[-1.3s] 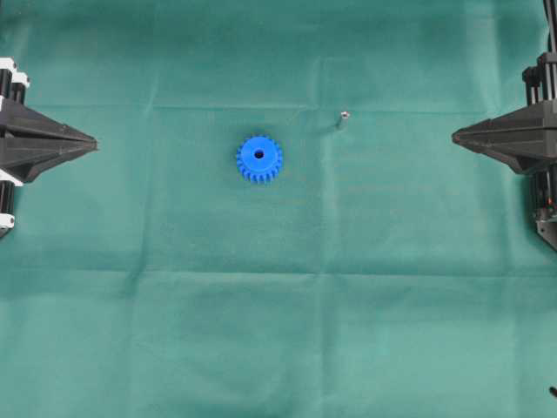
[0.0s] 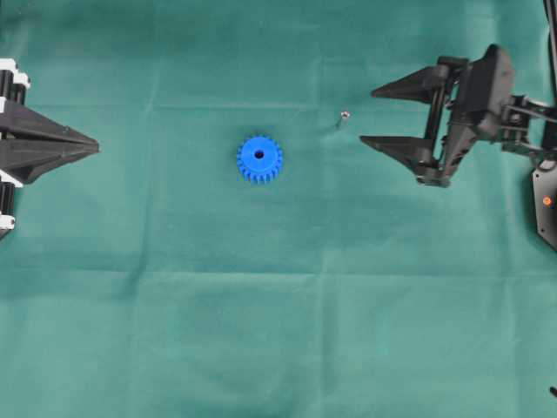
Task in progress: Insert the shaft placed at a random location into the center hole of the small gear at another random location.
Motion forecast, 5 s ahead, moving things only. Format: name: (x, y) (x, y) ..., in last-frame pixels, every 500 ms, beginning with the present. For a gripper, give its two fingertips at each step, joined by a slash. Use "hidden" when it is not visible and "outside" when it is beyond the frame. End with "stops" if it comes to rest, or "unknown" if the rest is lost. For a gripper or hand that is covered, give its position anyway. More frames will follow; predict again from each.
small metal shaft: (343, 120) (343, 120) (343, 119) (342, 116) (343, 109) (324, 115) (293, 130) (268, 139) (257, 145) (258, 148) (258, 152)
robot's right gripper: (364, 152)/(376, 101) (340, 148)/(355, 104) (343, 131)/(349, 116) (344, 126)/(346, 120) (346, 112)/(348, 105) (340, 116)/(342, 108) (288, 141)/(290, 133) (257, 152)/(258, 144) (257, 153)/(258, 145) (257, 160)/(258, 152) (257, 163)/(258, 155)

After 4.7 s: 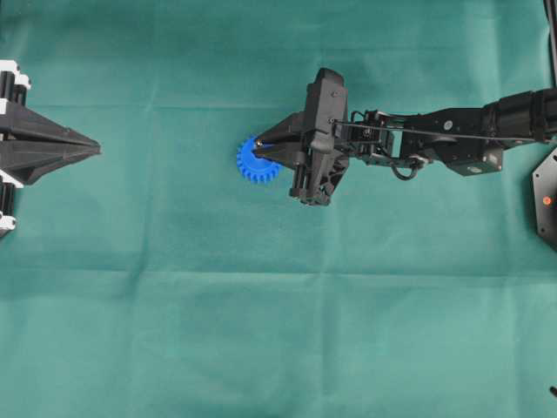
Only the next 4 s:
robot's right gripper: (257, 160)/(258, 153) (255, 164)/(256, 157) (256, 165)/(257, 157) (253, 190)/(260, 144) (253, 183)/(261, 135) (259, 181)/(267, 132) (313, 179)/(320, 128) (377, 180)/(382, 127) (393, 181)/(398, 127)

